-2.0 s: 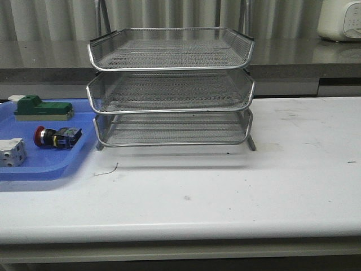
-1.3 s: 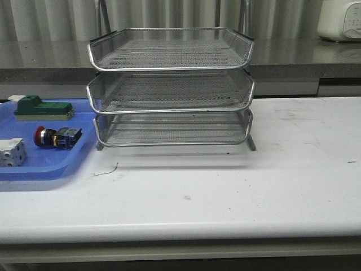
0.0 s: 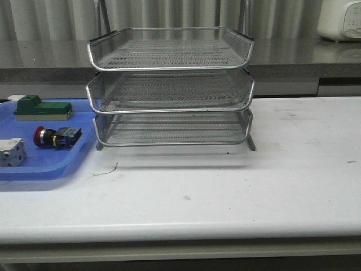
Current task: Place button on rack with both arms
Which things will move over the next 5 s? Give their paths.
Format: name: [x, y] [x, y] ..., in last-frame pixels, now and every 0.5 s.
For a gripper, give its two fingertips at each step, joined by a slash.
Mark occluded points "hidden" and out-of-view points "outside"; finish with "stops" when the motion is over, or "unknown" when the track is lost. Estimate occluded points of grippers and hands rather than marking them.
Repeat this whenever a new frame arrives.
silver mesh tray: [170, 91] [170, 91] [170, 91] [170, 91] [170, 91] [170, 91] [170, 91] [170, 95] [169, 102] [168, 109] [168, 113]
robot's right gripper: outside outside outside outside [266, 78]/[307, 102] [242, 86]/[260, 100] [232, 95]/[248, 109] [236, 98]/[241, 103] [241, 101]/[246, 105] [253, 125]/[258, 129] [264, 137]/[269, 141]

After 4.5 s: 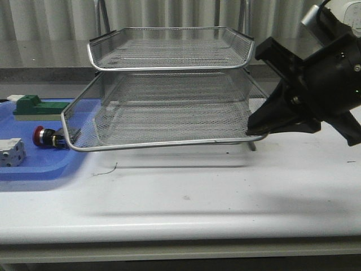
silver mesh tray: [168, 110] [168, 113] [168, 116] stops
robot's left gripper: outside outside outside outside outside outside outside outside outside outside outside/[18, 91]
robot's right gripper: [254, 126]/[259, 130] [264, 137]/[269, 141] [257, 131]/[278, 148] [322, 28]/[322, 28] outside outside outside stops

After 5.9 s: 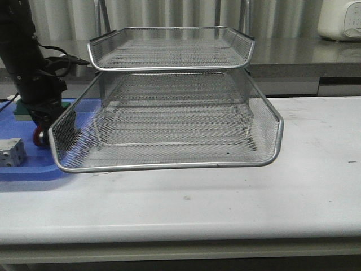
red push button switch: [58, 137] [56, 137] [51, 128] [23, 101] [3, 27] [82, 20] [163, 78] [168, 107] [168, 110] stops
robot's left gripper: [54, 134]/[69, 148] [57, 140]/[68, 150] [60, 136]/[66, 142] [20, 103]/[28, 106] outside/[3, 29] [90, 19]/[100, 21] [175, 88]/[186, 95] [177, 110]/[188, 119] [172, 104]/[188, 117] [171, 46]/[177, 48] outside

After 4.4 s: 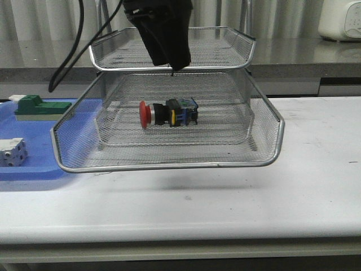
red push button switch: [169, 113] [169, 113] [169, 113] [169, 113] [169, 113] [169, 113] [169, 113] [169, 113] [169, 108] [171, 96] [172, 84]
silver mesh tray: [168, 119] [168, 119] [168, 119] [168, 119] [168, 119] [168, 119] [168, 119] [168, 119] [169, 115] [170, 104] [171, 93]
robot's left gripper: [176, 58]/[187, 63] outside outside outside stops
robot's right gripper: outside outside outside outside outside outside outside [183, 162]/[183, 162] [152, 185]/[152, 185] [157, 159]/[157, 158] [168, 127]/[168, 127]

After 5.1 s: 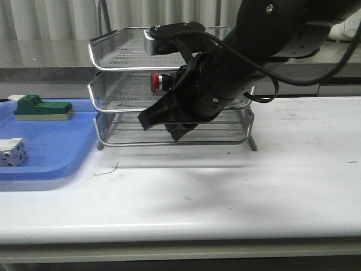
robot's right gripper: [169, 124]/[169, 124] [170, 117]/[170, 117] [276, 26]/[276, 26] outside outside stops

